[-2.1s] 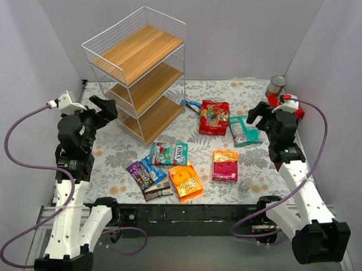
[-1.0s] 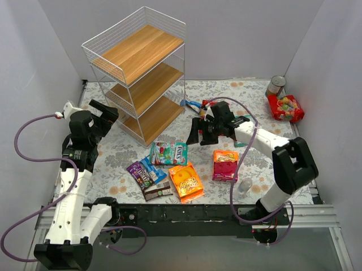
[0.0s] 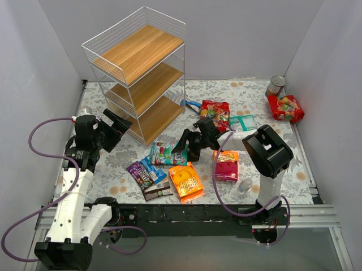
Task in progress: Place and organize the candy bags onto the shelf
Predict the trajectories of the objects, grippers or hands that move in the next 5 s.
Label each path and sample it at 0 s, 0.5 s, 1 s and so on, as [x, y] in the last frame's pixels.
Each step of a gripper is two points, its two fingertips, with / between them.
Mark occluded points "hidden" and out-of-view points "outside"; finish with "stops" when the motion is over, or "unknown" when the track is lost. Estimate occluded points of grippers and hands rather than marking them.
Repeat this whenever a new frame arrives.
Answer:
teal Fox's candy bag: [169, 154] [169, 151] [172, 144] [184, 120] [197, 80] [179, 50] [160, 37] [156, 41] [155, 44] [162, 46] [160, 45]
robot's left gripper: [120, 138]/[131, 122] [120, 138]/[132, 123] [122, 143]/[134, 127] [125, 159]/[137, 143] [126, 159]/[137, 143] [126, 159]/[137, 143] [124, 158]/[135, 142] [122, 158]/[134, 142] stops
robot's right gripper: [172, 153]/[181, 160] [174, 155]/[176, 156] [175, 146]/[177, 147] [186, 122]/[187, 123] [202, 83]/[204, 83] [183, 55]/[185, 56] [162, 38]/[163, 40] [160, 38]/[161, 40] [159, 42]/[165, 49] [167, 50]/[170, 53] [166, 50]/[166, 51]

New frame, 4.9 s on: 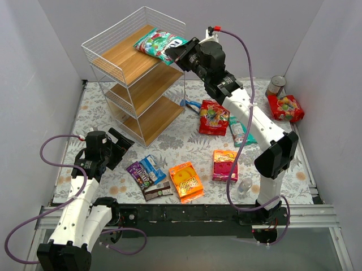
teal Fox's candy bag: [161, 46] [153, 41] stops
robot's left gripper: [121, 158]/[133, 142] [120, 158]/[132, 142] [120, 159]/[132, 143] [120, 158]/[133, 142] [120, 158]/[132, 142] [120, 155]/[132, 139] [126, 154]/[138, 139] [127, 156]/[139, 141] [130, 156]/[142, 141] [129, 154]/[142, 140] [129, 153]/[142, 139]
robot's right gripper: [167, 51]/[167, 52] [158, 40]/[165, 46] [169, 50]/[175, 55] [174, 51]/[174, 51] [173, 55]/[184, 64] [221, 85]/[235, 94] [257, 123]/[268, 137] [248, 139]/[254, 154] [249, 139]/[251, 152] [250, 137]/[251, 149] [250, 138]/[250, 142]

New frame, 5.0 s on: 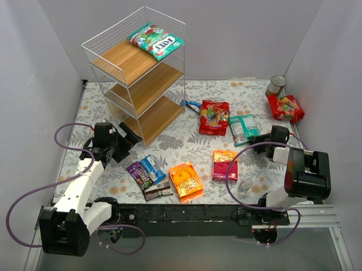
teal candy bag with white labels: [244, 130] [245, 125] [250, 89] [239, 47] [194, 47] [148, 49] [125, 50] [125, 54] stops
robot's left gripper: [129, 153]/[142, 139] [129, 152]/[142, 138] [129, 156]/[141, 141] [129, 159]/[141, 144] [128, 158]/[141, 144] [128, 158]/[141, 144] [128, 158]/[141, 144] [127, 158]/[141, 144] [127, 158]/[140, 144] [129, 161]/[142, 147] [136, 167]/[148, 153]
robot's right gripper: [250, 138]/[250, 141] [253, 130]/[253, 130] [259, 93]/[259, 93] [250, 54]/[250, 54] [204, 45]/[204, 45] [147, 57]/[147, 57] [137, 52]/[137, 52] [134, 55]/[139, 59] [142, 60]/[151, 68] [183, 76]/[194, 83] [218, 100]/[232, 108]

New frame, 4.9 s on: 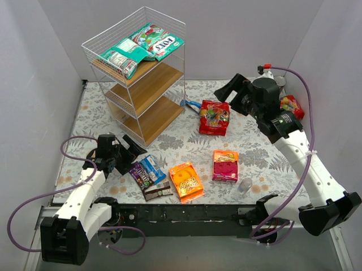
red candy bag: [214, 118] [214, 118] [214, 118] [214, 118] [213, 117] [205, 129] [191, 149] [187, 161] [187, 171] [187, 172] [184, 166]
robot's left gripper: [134, 165]/[146, 151] [143, 164]/[155, 153] [144, 148]/[155, 143] [142, 135]/[155, 130] [146, 137]/[159, 132] [149, 146]/[161, 140] [153, 156]/[165, 149] [156, 163]/[167, 155] [160, 167]/[171, 159] [163, 163]/[167, 159] [165, 161]/[166, 160]
robot's right gripper: [216, 92]/[231, 101] [225, 121]/[239, 130] [232, 127]/[246, 137] [223, 131]/[236, 138] [218, 124]/[223, 127] [210, 132]/[210, 132] [192, 146]/[192, 146] [189, 168]/[189, 168] [197, 172]/[205, 170] [203, 169]/[211, 168] [202, 188]/[207, 187]

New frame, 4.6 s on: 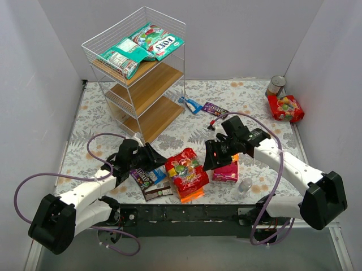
red candy bag: [187, 172] [184, 165] [181, 159] [180, 155] [180, 151] [180, 151] [177, 150] [176, 149] [178, 140] [175, 121] [163, 103]
robot's left gripper: [164, 163]/[167, 160] [165, 161]/[166, 160] [163, 160]/[164, 159] [164, 158]/[166, 157] [163, 160]/[165, 159] [163, 160]/[165, 159] [163, 161]/[165, 159] [162, 160]/[166, 157] [151, 160]/[161, 153] [145, 163]/[156, 155] [143, 166]/[154, 158]
robot's right gripper: [203, 170]/[210, 169] [202, 187]/[207, 186] [196, 165]/[200, 164] [189, 138]/[200, 138] [187, 150]/[198, 153] [187, 144]/[200, 146] [184, 150]/[195, 152] [185, 151]/[186, 151] [184, 142]/[184, 142] [188, 112]/[188, 112] [180, 85]/[180, 85]

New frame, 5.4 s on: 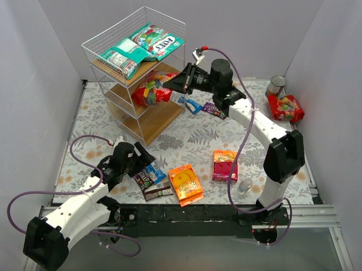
red candy bag: [154, 89] [138, 93] [135, 92] [131, 91] stops
red candy bag: [286, 108] [286, 108] [286, 108] [286, 108] [286, 108] [286, 108] [286, 108] [285, 107] [282, 106] [263, 108] [242, 113]
purple M&M's pack: [215, 111] hidden hidden hidden [215, 111] [215, 111] [215, 111] [215, 111] [215, 111] [214, 111] [206, 113]
robot's left gripper: [142, 167]/[154, 158] [140, 168]/[153, 159] [139, 168]/[153, 159] [139, 168]/[153, 159] [138, 165]/[153, 156] [137, 164]/[154, 154] [139, 157]/[156, 148] [141, 155]/[158, 148] [141, 158]/[158, 150] [142, 156]/[159, 150] [145, 155]/[162, 150]
robot's right gripper: [163, 85]/[163, 85] [145, 90]/[145, 90] [136, 91]/[136, 91] [133, 96]/[141, 103] [161, 95]/[170, 103] [249, 86]/[261, 97] [273, 100]/[283, 111] [272, 107]/[279, 116] [276, 109]/[276, 110] [251, 114]/[251, 114] [239, 123]/[246, 126]

